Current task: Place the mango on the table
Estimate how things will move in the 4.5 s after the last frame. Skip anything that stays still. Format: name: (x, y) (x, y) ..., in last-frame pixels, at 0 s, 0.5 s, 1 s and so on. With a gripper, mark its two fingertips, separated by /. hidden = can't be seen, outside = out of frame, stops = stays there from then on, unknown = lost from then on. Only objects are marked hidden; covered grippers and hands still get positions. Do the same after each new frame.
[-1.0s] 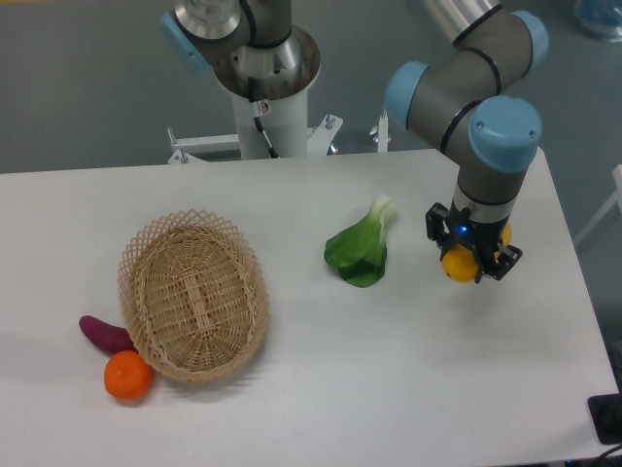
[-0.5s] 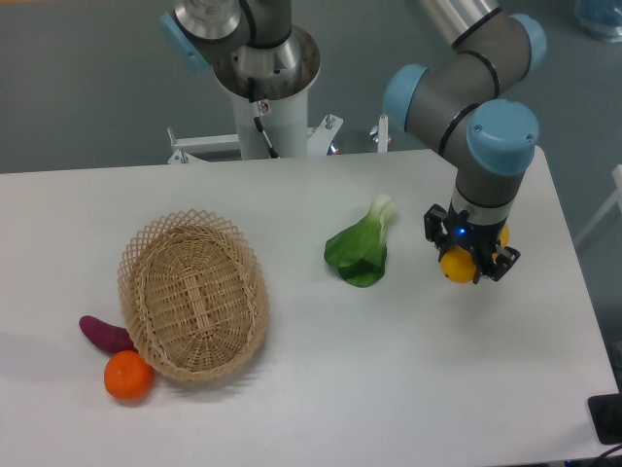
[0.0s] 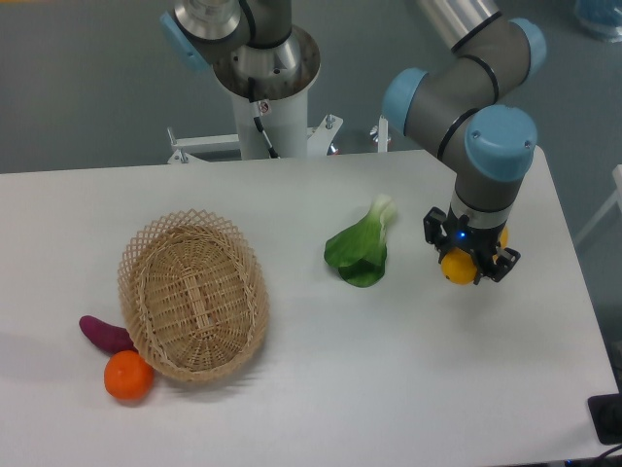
yellow mango: (474, 252) (464, 258) (425, 291) (397, 317) (370, 333) (366, 346) stops
gripper: (467, 275)/(453, 266) (457, 278)/(443, 271) (426, 313)/(410, 308) (399, 340)/(382, 335) (366, 356)/(349, 350) (382, 367)/(340, 353) (390, 368)/(339, 351) (431, 344)/(379, 324) (483, 295)/(434, 266) (502, 281)/(455, 248)

